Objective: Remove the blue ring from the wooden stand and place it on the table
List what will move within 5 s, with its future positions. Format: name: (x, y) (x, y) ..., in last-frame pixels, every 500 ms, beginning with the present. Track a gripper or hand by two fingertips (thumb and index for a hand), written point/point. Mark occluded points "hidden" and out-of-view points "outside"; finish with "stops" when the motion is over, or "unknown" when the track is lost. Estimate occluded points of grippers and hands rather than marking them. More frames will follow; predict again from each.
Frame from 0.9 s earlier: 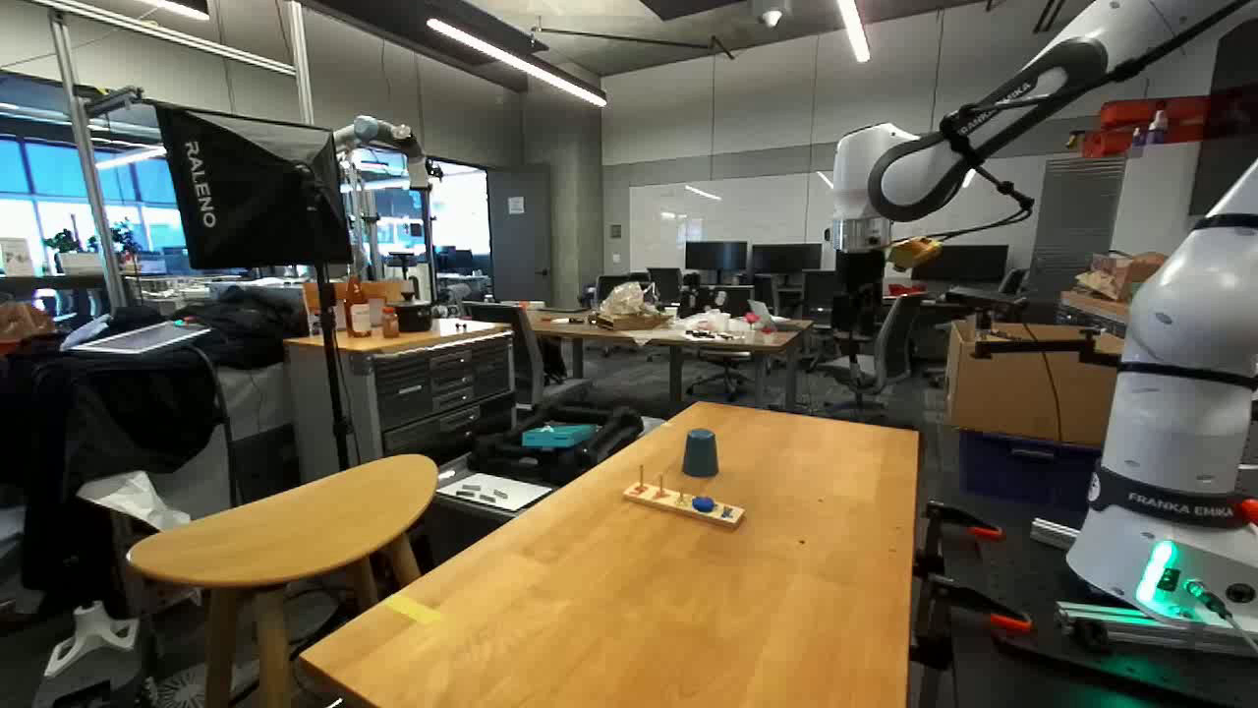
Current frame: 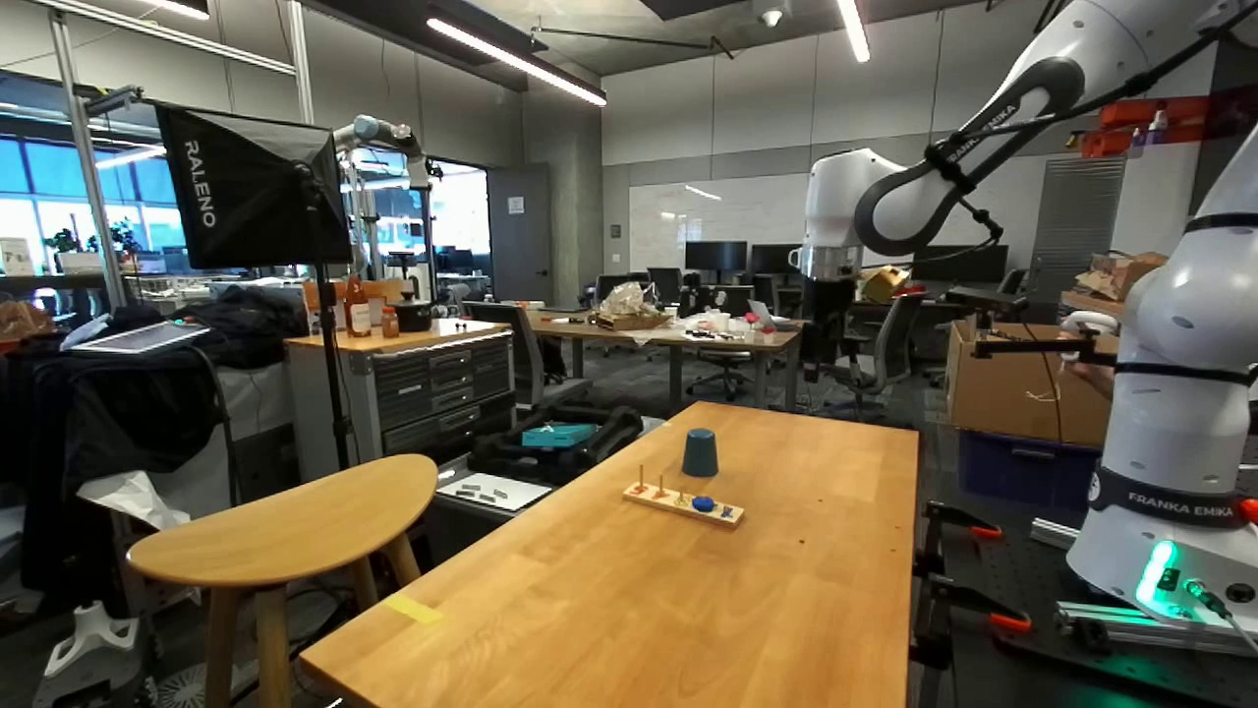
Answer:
human hand: (1079, 340)/(1063, 354) (1022, 342)/(1004, 358) (999, 344)/(982, 363) (1003, 347)/(985, 367) (1011, 348)/(994, 368) (1020, 347)/(1004, 368) (1025, 346)/(1009, 368) stops
gripper: (827, 363)/(811, 381) (779, 439)/(761, 463) (725, 473)/(701, 498) (702, 482)/(674, 505) (703, 484)/(675, 507) (712, 490)/(686, 514) (717, 500)/(697, 521) (717, 497)/(694, 520) (714, 498)/(689, 520) (712, 492)/(687, 512) (712, 490)/(690, 508)

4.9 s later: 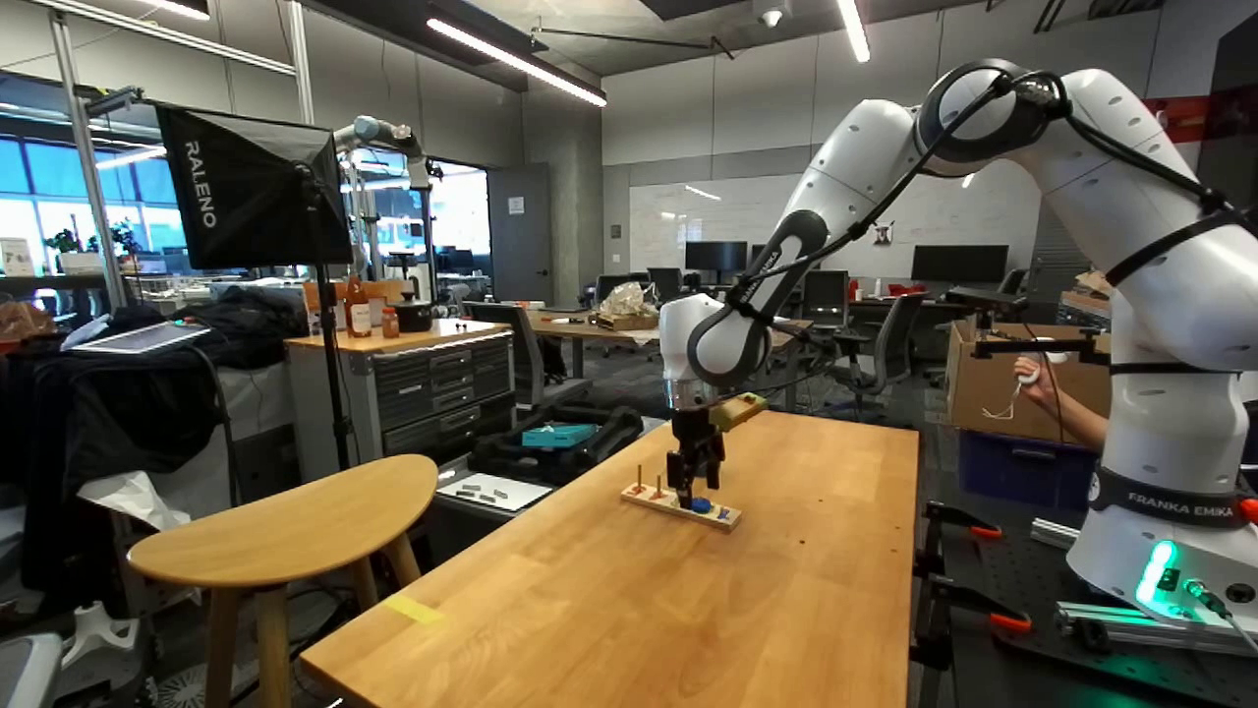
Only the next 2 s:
blue ring: (700, 505) (702, 505) (706, 494) (711, 482) (715, 472)
human hand: (1034, 348)/(1018, 370) (1032, 352)/(1016, 373) (1035, 360)/(1019, 381) (1039, 368)/(1022, 389) (1042, 376)/(1024, 395)
gripper: (713, 488)/(689, 508) (709, 502)/(697, 513) (706, 500)/(695, 509) (695, 463)/(684, 470) (727, 474)/(716, 482)

